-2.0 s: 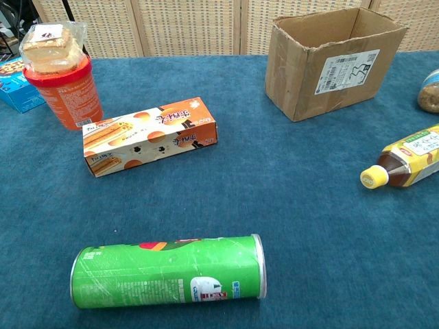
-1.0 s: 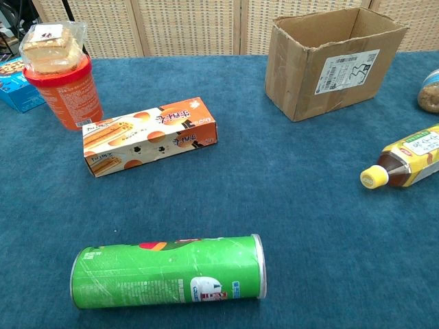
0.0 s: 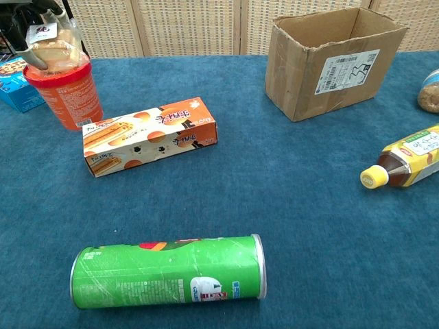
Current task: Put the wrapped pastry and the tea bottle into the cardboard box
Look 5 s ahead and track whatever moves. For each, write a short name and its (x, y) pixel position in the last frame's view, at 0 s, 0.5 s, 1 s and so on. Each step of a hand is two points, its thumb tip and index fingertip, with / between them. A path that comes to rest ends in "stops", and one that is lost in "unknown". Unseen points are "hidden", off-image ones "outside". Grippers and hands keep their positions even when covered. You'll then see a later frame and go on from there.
plastic-wrapped pastry: (55, 45) (55, 22) (135, 57) (217, 138) (242, 178) (241, 180) (241, 180) (241, 180) (241, 180) (240, 180) (240, 108)
left robot hand: (45, 67)/(67, 24) (46, 43)/(73, 4) (111, 81)/(164, 26) (190, 159)/(249, 115) (217, 182)/(300, 113) (130, 91)/(171, 5) outside outside outside outside outside
right robot hand: outside outside outside outside outside outside outside (438, 134)/(372, 84) (311, 175)/(236, 121) (262, 199)/(201, 155) (263, 131)/(216, 90)

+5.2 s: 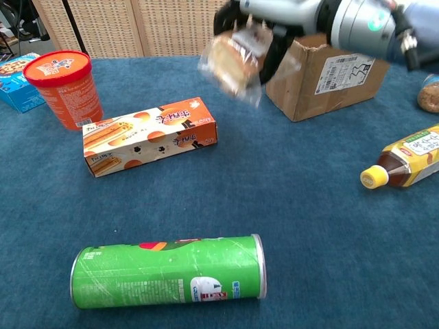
plastic-wrapped pastry: (241, 60) (331, 1) (345, 29) hidden hidden hidden hidden hidden hidden hidden hidden
tea bottle with yellow label: (414, 156) (414, 156) (414, 156) (414, 156) (414, 156) (414, 156) (414, 142) (414, 85) hidden (340, 4) (351, 21)
right robot hand: (262, 82)/(217, 38) outside (357, 18)/(317, 0) outside (438, 106)/(385, 62) (437, 136)/(379, 93) (432, 160)/(376, 121) (424, 102)/(394, 64) outside outside (366, 21)/(338, 2)

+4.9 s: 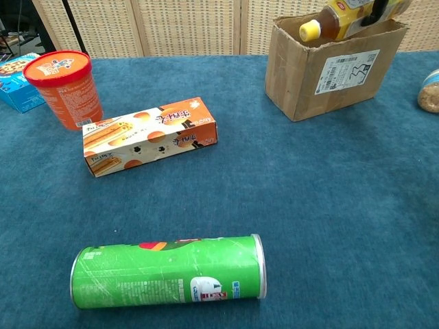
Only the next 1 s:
tea bottle with yellow label: (357, 14) (329, 49) (328, 49)
right robot hand: (363, 24)/(338, 2) (378, 8)/(336, 0) outside

